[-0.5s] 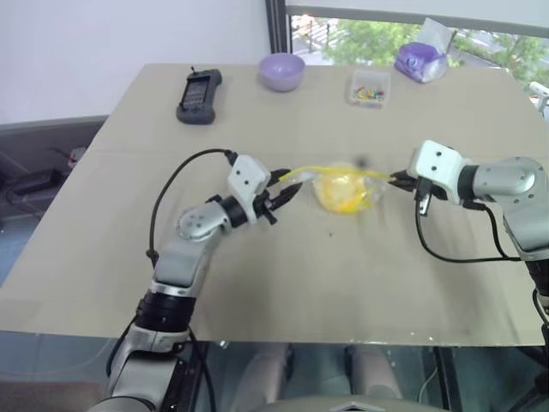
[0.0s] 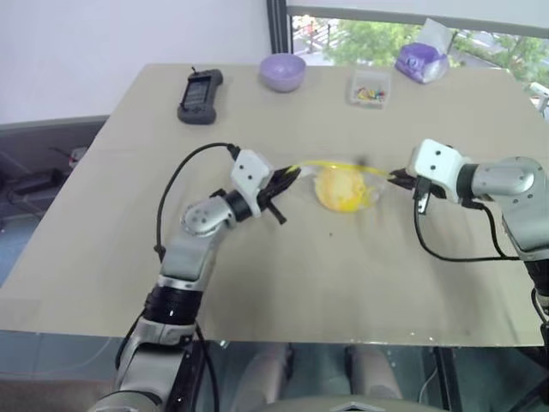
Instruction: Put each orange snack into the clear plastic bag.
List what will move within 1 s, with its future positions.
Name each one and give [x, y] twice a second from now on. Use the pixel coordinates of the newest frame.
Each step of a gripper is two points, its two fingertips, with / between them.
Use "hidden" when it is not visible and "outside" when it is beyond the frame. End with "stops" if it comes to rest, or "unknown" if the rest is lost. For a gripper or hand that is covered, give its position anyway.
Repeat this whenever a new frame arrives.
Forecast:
clear plastic bag with yellow zip: [342, 183] [345, 130] [342, 198]
round orange bun: [341, 188] [351, 133] [350, 207]
left gripper: [298, 167]/[301, 169] [300, 124]/[304, 128] [303, 212]/[310, 222]
right gripper: [389, 173]/[387, 179] [401, 138]/[399, 144] [393, 203]/[390, 215]

